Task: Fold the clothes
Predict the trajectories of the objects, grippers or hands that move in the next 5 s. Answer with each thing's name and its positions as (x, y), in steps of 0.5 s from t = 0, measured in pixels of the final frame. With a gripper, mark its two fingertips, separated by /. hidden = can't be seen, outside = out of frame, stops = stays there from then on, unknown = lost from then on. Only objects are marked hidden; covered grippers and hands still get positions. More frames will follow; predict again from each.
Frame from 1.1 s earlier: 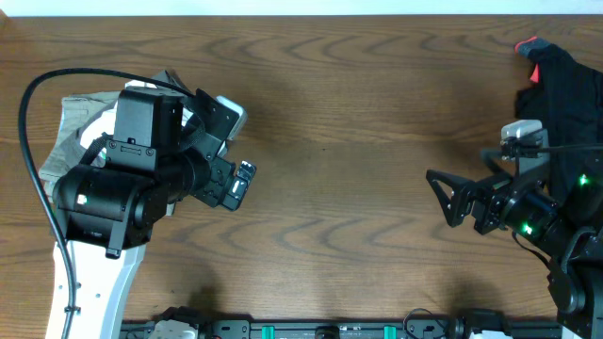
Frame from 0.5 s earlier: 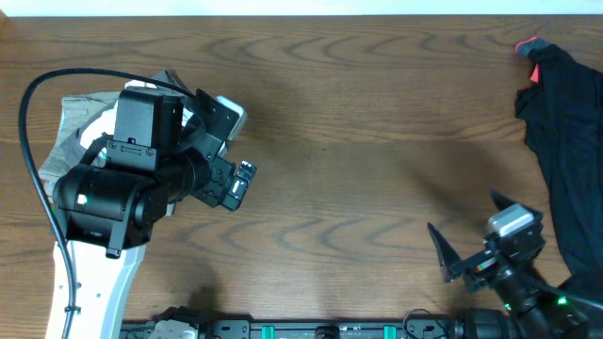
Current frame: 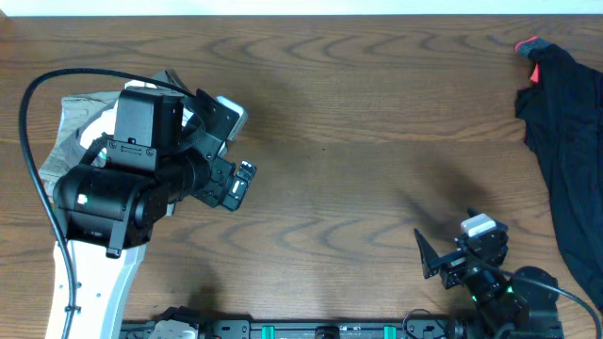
robot's left gripper: (206, 140)/(254, 170) (206, 140)/(254, 170) (206, 140)/(254, 170) (205, 140)/(253, 170) (196, 145)/(246, 175) (166, 152)/(227, 185) (173, 152)/(233, 176) (180, 165)/(238, 182) (192, 179)/(242, 195) (197, 184)/(244, 201) (198, 186)/(245, 202)
robot's right gripper: (416, 229)/(465, 209) (408, 230)/(452, 211) stops

